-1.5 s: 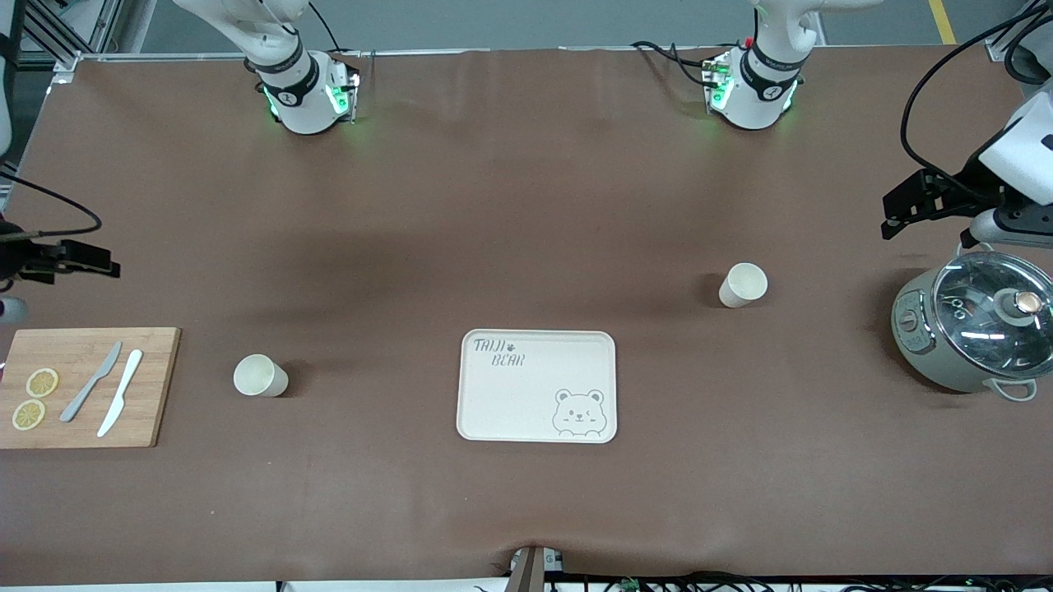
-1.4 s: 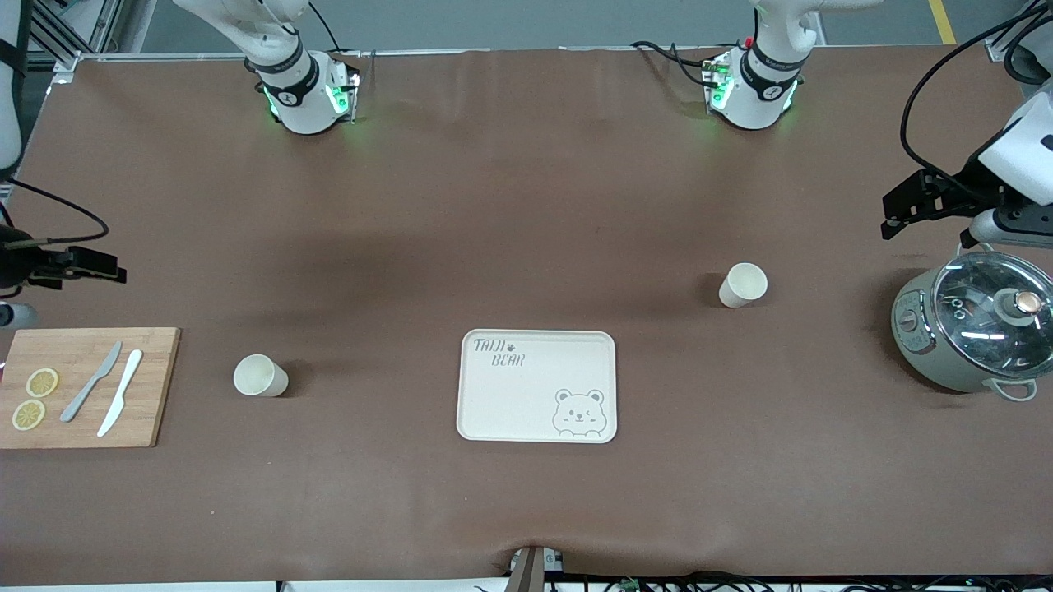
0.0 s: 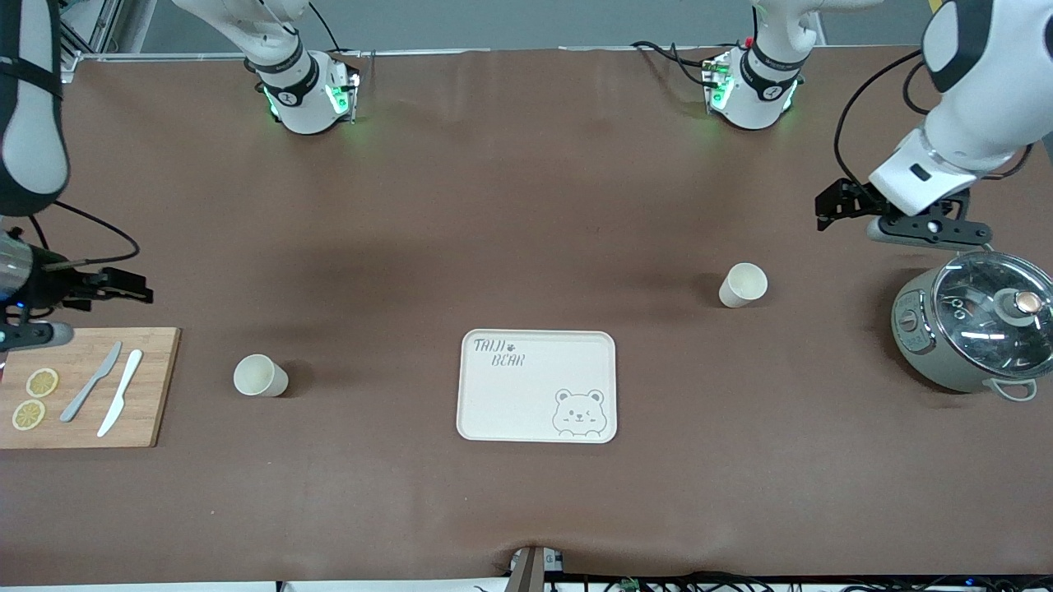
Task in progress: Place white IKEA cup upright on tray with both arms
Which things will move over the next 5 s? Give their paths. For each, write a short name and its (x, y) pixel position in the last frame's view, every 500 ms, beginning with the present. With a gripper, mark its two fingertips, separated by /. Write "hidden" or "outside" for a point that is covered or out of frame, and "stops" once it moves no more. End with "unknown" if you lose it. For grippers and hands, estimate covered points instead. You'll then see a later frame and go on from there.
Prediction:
white cup: (742, 285) (742, 285) (742, 285) (742, 285) (742, 285) (742, 285) (742, 285) (739, 296) (706, 305) (647, 318) (607, 341)
robot's left gripper: (821, 227)/(880, 234) (790, 240)/(843, 246) (768, 256)/(816, 262) (746, 274)/(790, 279) (743, 280)/(786, 285) (740, 286)/(783, 292) (747, 290)/(769, 293) (756, 302)/(758, 303) (722, 313)/(724, 313) (660, 321)/(661, 321) (615, 347)/(617, 347)
robot's right gripper: (92, 304)/(149, 297) (157, 338)/(208, 327) (157, 362)/(208, 349) (168, 370)/(215, 360) (191, 376)/(236, 365) (198, 384)/(242, 371) (205, 386)/(249, 371) stops

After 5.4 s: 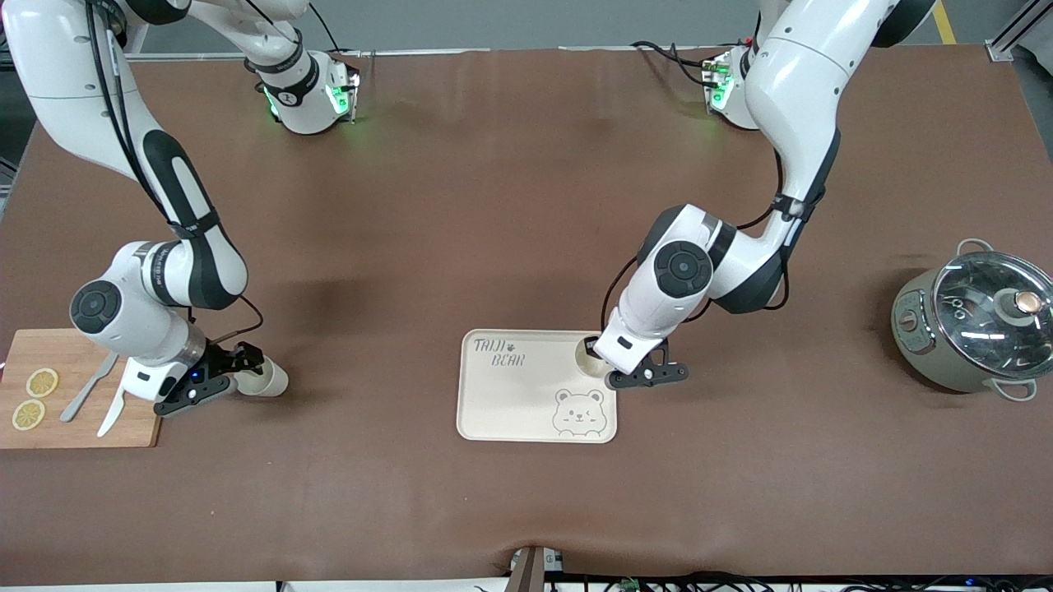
white cup: (260, 375) (260, 374) (260, 372) (261, 370) (265, 369) (309, 366) (379, 371) (426, 376) (458, 379) (490, 383) (495, 384)
robot's left gripper: (607, 359)/(609, 358) (599, 365)/(601, 365) (598, 374)/(600, 374) (598, 376)/(600, 376) (594, 374)/(596, 374) (585, 378)/(611, 374) (579, 379)/(624, 370) (638, 368)/(689, 356) (743, 381)/(797, 371) (812, 375)/(868, 367) (834, 319)/(897, 317)
robot's right gripper: (214, 389)/(258, 371) (220, 388)/(256, 373) (235, 384)/(247, 379) (245, 383)/(247, 382) (246, 378)/(248, 377) (284, 368)/(286, 367) (364, 366)/(365, 366) (429, 383)/(431, 383) (475, 382)/(477, 383) (480, 383)/(482, 384) (483, 383)/(486, 384)

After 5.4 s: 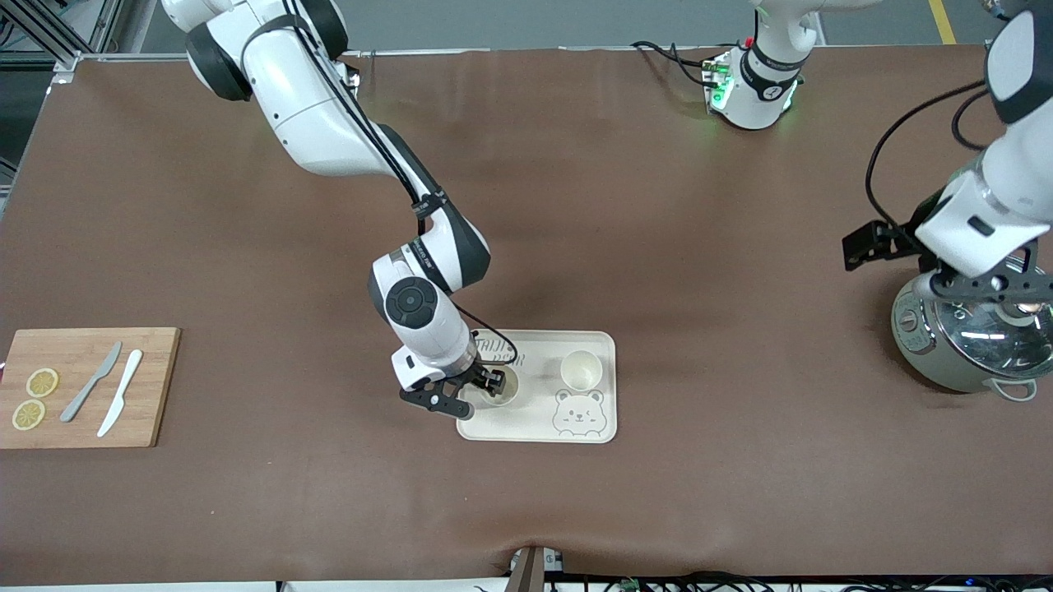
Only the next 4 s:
robot's left gripper: (849, 263)/(917, 264) (852, 208)/(920, 211) (853, 198)/(919, 203) (849, 210)/(915, 216) (856, 198)/(921, 207) (878, 201)/(947, 207) (882, 213)/(953, 218) (875, 214)/(944, 219) (873, 214)/(942, 219)
robot's right gripper: (464, 383)/(493, 391) (445, 361)/(492, 372) (361, 255)/(421, 263) (190, 181)/(255, 180) (49, 179)/(118, 182) (26, 185)/(96, 185) (27, 186)/(96, 186) (28, 185)/(98, 186) (20, 185)/(89, 186)

